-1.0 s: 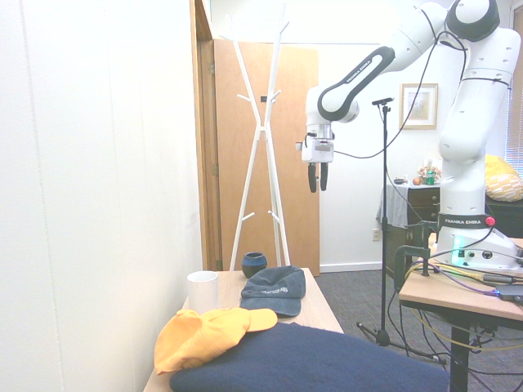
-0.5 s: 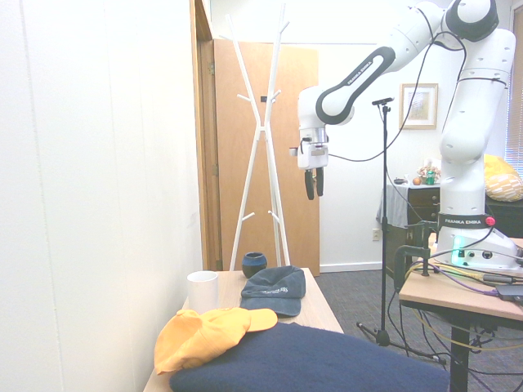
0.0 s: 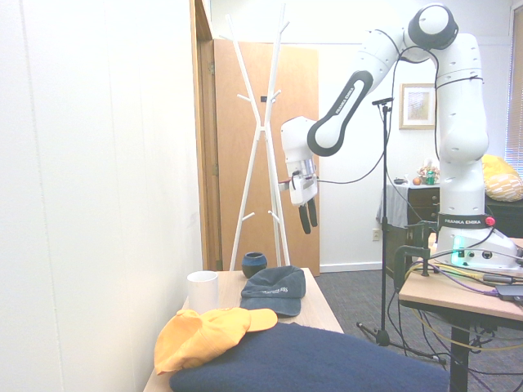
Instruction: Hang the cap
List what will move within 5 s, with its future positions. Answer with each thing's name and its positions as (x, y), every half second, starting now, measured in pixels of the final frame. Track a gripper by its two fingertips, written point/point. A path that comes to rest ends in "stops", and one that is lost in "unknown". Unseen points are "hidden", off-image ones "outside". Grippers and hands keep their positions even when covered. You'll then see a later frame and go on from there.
dark blue baseball cap: (275, 291) (275, 291) (275, 291) (275, 290) (275, 289) (275, 289) (278, 267) (282, 232) (266, 140) (273, 85) (271, 100)
robot gripper with black fingers: (308, 234)/(315, 226) (305, 261)/(310, 253) (297, 278)/(302, 270) (295, 278)/(299, 271) (292, 274)/(295, 271) (290, 272)/(293, 270) (287, 241)/(289, 239) (282, 189)/(284, 188) (274, 101)/(276, 100) (275, 50)/(276, 49) (273, 66)/(274, 65)

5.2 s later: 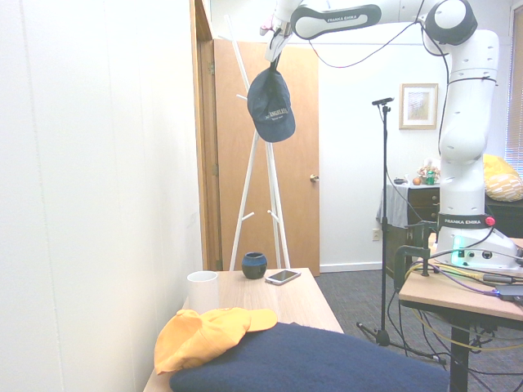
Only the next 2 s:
dark blue baseball cap: (270, 105) (271, 119) (273, 127) stops
robot gripper with black fingers: (272, 72)/(274, 71) (273, 79)/(276, 76) (275, 78)/(280, 74) (277, 80)/(284, 76) (284, 81)/(292, 81)

